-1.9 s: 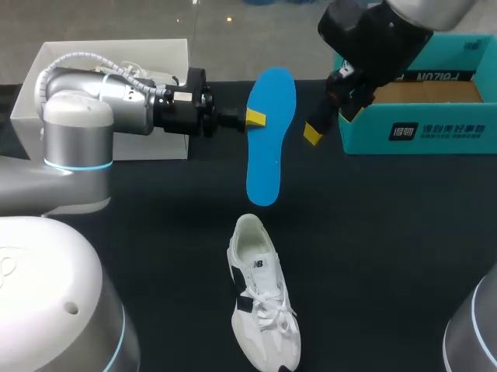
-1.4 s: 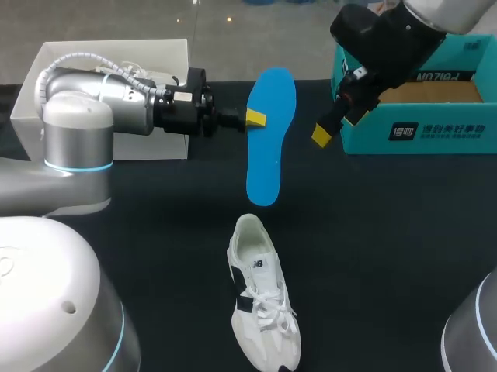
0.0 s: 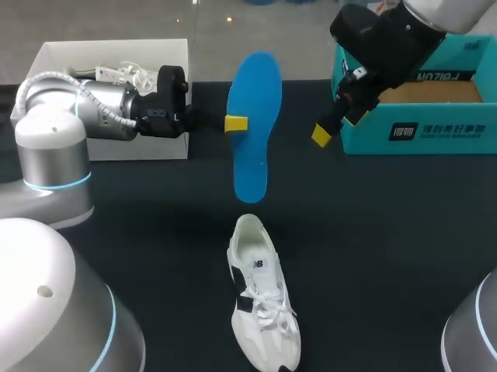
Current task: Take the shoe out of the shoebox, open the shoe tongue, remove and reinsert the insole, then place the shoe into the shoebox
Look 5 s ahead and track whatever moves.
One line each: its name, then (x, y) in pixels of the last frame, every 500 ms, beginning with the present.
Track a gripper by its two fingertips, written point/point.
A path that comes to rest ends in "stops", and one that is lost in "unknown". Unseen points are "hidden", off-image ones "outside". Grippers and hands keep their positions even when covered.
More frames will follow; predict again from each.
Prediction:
blue and black insole: (253, 122) (253, 121) (250, 122) (247, 122) (246, 126) (247, 130) (242, 136) (241, 144) (246, 153) (245, 152) (237, 155)
robot's left gripper: (247, 122)/(247, 123) (248, 122)/(247, 123) (249, 113)/(248, 115) (240, 125)/(239, 128) (239, 130)/(239, 132) (241, 131)/(240, 134) (236, 137)/(234, 140) (239, 144)/(238, 147) (241, 147)/(240, 150) (240, 143)/(239, 146) (232, 151)/(231, 153)

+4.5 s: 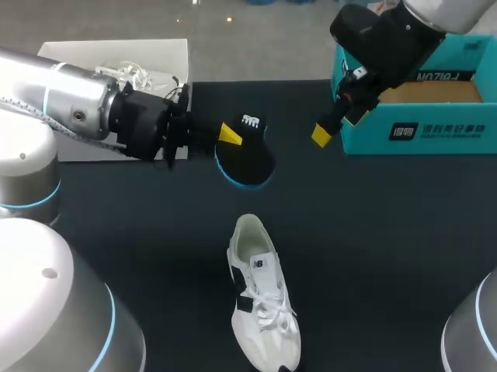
blue and black insole: (245, 152) (237, 155) (240, 167) (242, 163) stops
robot's left gripper: (240, 143)/(239, 146) (232, 151)/(231, 153) (234, 161)/(233, 163) (236, 156)/(236, 158) stops
robot's right gripper: (320, 143)/(348, 124) (320, 143)/(348, 124) (320, 143)/(348, 124) (320, 143)/(348, 124) (315, 134)/(341, 123) (325, 139)/(341, 139) (316, 128)/(332, 136) (299, 142)/(314, 151) (277, 140)/(288, 150) (247, 141)/(256, 152) (249, 149)/(258, 161)

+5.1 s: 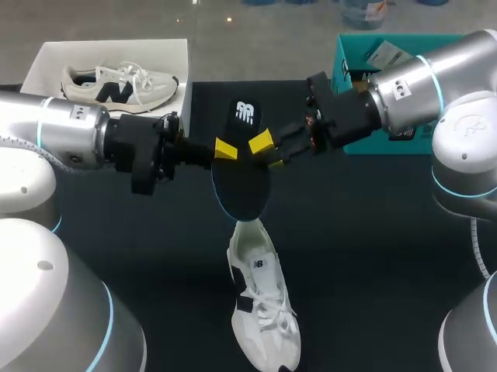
blue and black insole: (242, 162) (242, 162) (241, 161) (242, 160) (242, 162) (243, 156) (247, 155) (263, 145) (268, 140) stops
robot's left gripper: (236, 155)/(236, 158) (236, 155)/(236, 158) (236, 155)/(235, 158) (236, 155)/(235, 157) (236, 155)/(236, 158) (236, 155)/(236, 158) (238, 157)/(237, 163) (225, 156)/(213, 196) (210, 157)/(196, 203) stops
robot's right gripper: (251, 150)/(260, 161) (249, 153)/(255, 162) (252, 155)/(253, 156) (253, 151)/(253, 152) (250, 150)/(252, 155) (247, 150)/(248, 151) (250, 151)/(250, 151) (270, 142)/(271, 142) (274, 134)/(274, 134) stops

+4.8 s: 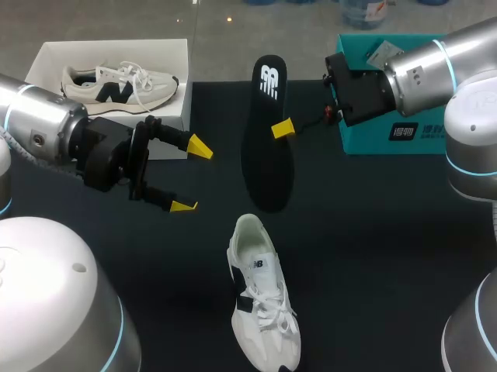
blue and black insole: (268, 137) (268, 137) (268, 137) (268, 137) (266, 142) (260, 155) (255, 167) (251, 186) (253, 198) (253, 213) (259, 201)
robot's left gripper: (209, 158)/(196, 203) (200, 159)/(183, 206) (182, 179)/(160, 227) (154, 200)/(130, 247) (145, 213)/(120, 260) stops
robot's right gripper: (273, 134)/(273, 134) (273, 134)/(273, 134) (273, 134)/(273, 134) (273, 134)/(273, 134) (273, 135)/(273, 135) (267, 154)/(267, 154) (261, 163)/(261, 163) (257, 183)/(257, 183) (258, 196)/(259, 196) (261, 210)/(261, 210) (265, 197)/(265, 197)

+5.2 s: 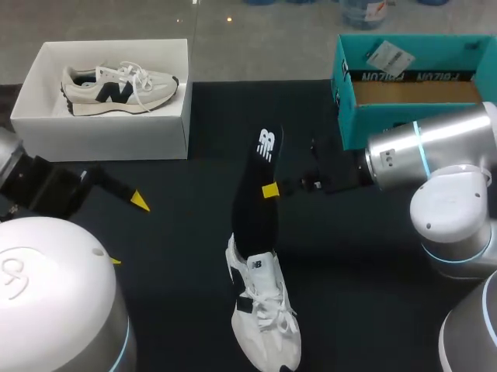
blue and black insole: (259, 197) (249, 192) (243, 193) (243, 193) (247, 187) (249, 193) (250, 209) (252, 225) (253, 237) (254, 246) (254, 249)
robot's right gripper: (264, 193)/(264, 193) (256, 181)/(256, 181) (247, 193)/(247, 193) (247, 191)/(247, 190) (253, 181)/(254, 181) (254, 190)/(254, 190) (255, 206)/(255, 206) (257, 224)/(257, 224) (258, 243)/(258, 243) (256, 255)/(257, 255) (254, 249)/(259, 249)

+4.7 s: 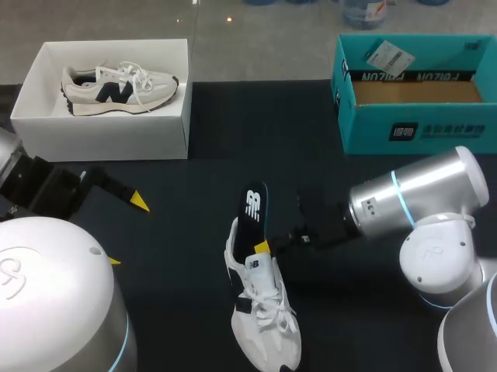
blue and black insole: (254, 250) (255, 249) (255, 249) (255, 252) (255, 256) (256, 259) (257, 262) (258, 270) (259, 278) stops
robot's right gripper: (257, 254)/(257, 254) (252, 246)/(262, 245) (253, 236)/(262, 235) (260, 230)/(260, 230) (256, 248)/(257, 248) (255, 245)/(261, 245) (259, 232)/(260, 232) (256, 248)/(257, 248) (254, 248)/(258, 247) (255, 237)/(258, 237) (257, 237)/(258, 237)

